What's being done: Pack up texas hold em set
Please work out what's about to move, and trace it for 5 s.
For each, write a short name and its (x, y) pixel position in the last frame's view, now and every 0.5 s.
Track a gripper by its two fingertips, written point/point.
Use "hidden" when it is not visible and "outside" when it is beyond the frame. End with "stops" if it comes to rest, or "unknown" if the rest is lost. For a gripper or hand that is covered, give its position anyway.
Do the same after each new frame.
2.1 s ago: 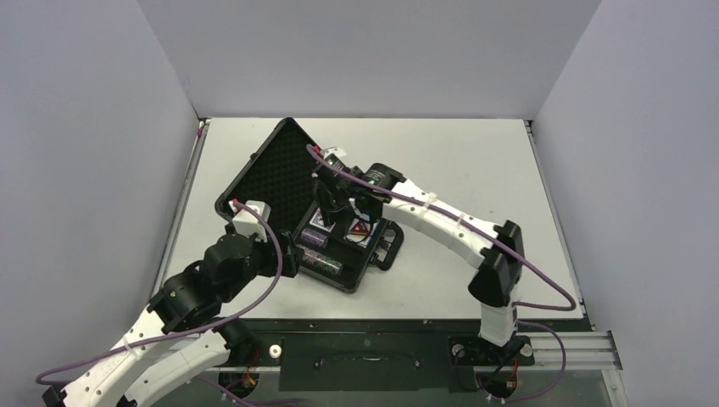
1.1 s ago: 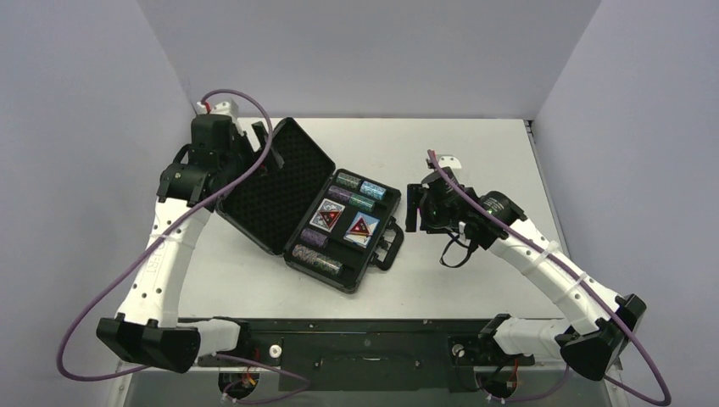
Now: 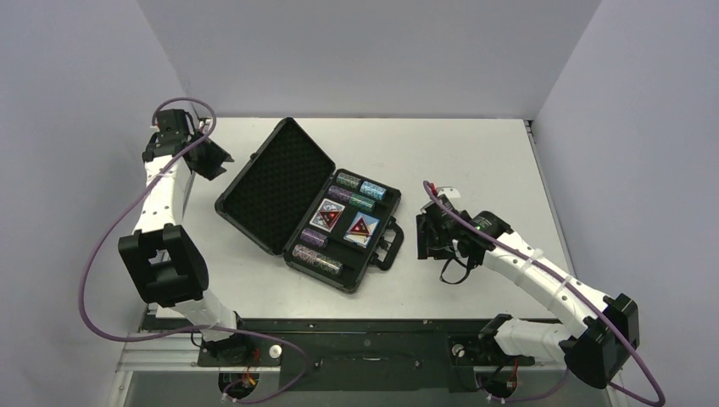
black poker case: (311, 208) (311, 208) (312, 207) (316, 207) (320, 208) (325, 209) (336, 215) (338, 219) (340, 223) stops
robot's left gripper: (225, 169)/(230, 162) (236, 177)/(237, 176) (243, 185)/(244, 184) (251, 182)/(251, 182) (268, 184)/(268, 183) (277, 188)/(277, 188) (290, 202)/(290, 202) (293, 202)/(293, 202) (309, 203)/(309, 203) (321, 213)/(322, 213) (328, 220)/(335, 218)
robot's right gripper: (422, 253)/(441, 253) (428, 255)/(444, 256) (427, 255)/(443, 256) (402, 224)/(416, 226) (349, 203)/(360, 203) (325, 195)/(330, 195) (321, 193)/(322, 193) (327, 205)/(328, 205) (352, 222)/(353, 223) (373, 237)/(374, 237) (393, 228)/(401, 230)

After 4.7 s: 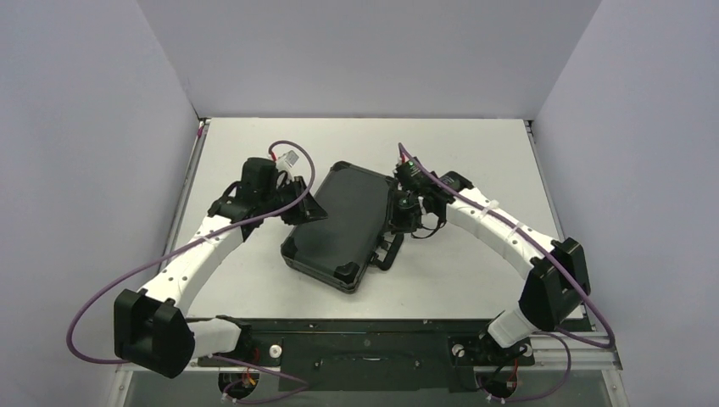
robot's left gripper: (324, 216)/(327, 215) (336, 220)/(342, 220) (354, 227)/(356, 227) (363, 231)/(363, 231) (362, 247)/(362, 247) (358, 256)/(358, 256) (357, 259)/(357, 259) stops
robot's right gripper: (383, 231)/(387, 232) (405, 237)/(413, 239) (416, 249)/(420, 250) (415, 254)/(418, 255) (412, 255)/(414, 256) (408, 256)/(409, 257) (404, 256)/(405, 256) (400, 255)/(401, 255) stops

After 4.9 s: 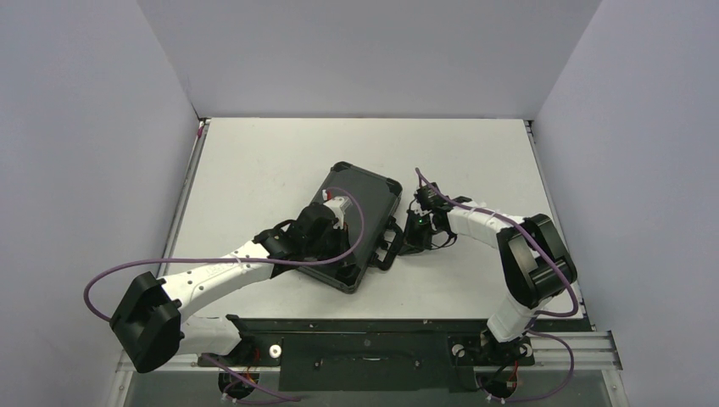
robot's left gripper: (356, 261)/(356, 261) (356, 261)/(356, 261) (356, 261)/(356, 261) (355, 262)/(355, 262) (355, 262)/(355, 262) (355, 262)/(355, 262) (356, 262)/(356, 262) (362, 281)/(362, 281) (354, 282)/(354, 282) (333, 264)/(340, 265) (277, 241)/(310, 245)
robot's right gripper: (396, 253)/(396, 253) (392, 246)/(392, 246) (383, 238)/(383, 238) (381, 244)/(381, 244) (384, 248)/(384, 248) (385, 248)/(385, 248) (384, 249)/(384, 249) (382, 249)/(382, 249) (387, 238)/(387, 238) (376, 211)/(397, 215) (396, 205)/(421, 208)

